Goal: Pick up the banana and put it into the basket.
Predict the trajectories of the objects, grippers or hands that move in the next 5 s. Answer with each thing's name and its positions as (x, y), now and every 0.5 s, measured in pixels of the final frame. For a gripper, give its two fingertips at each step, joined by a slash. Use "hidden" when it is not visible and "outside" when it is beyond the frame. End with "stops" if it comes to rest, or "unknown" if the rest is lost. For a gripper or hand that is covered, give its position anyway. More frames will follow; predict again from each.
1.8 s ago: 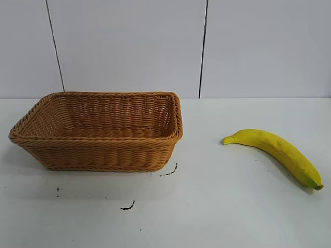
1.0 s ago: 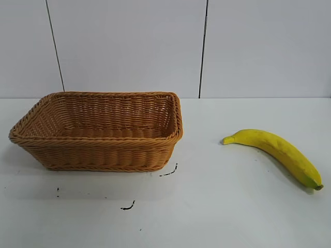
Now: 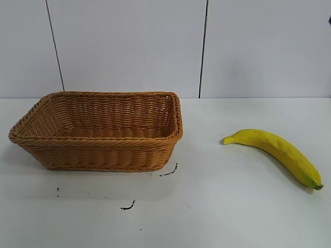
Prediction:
yellow banana: (279, 150) (279, 150) (279, 150) (279, 150) (279, 150) (279, 149) (277, 147) (271, 85) (239, 41) (187, 54) (132, 76)
black robot gripper: outside (275, 90)/(319, 87) (270, 96)/(307, 89) (267, 121)/(300, 109) (261, 146)/(293, 133) (259, 155)/(286, 143) (265, 152)/(283, 141) (261, 92)/(280, 82) (228, 47)/(248, 37) (176, 61)/(195, 51) (122, 84)/(139, 75)

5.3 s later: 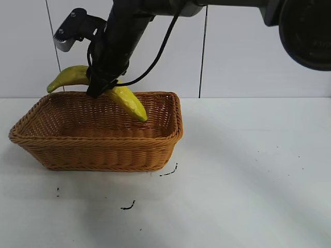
yellow banana: (102, 89) (101, 107) (100, 120) (95, 127) stops
black robot gripper: (92, 97)/(108, 88) (90, 109)/(105, 100) (100, 101)/(122, 93) (115, 77)/(153, 72) (192, 68)/(230, 66) (236, 64)/(273, 63) (265, 55)/(309, 54) outside outside outside outside

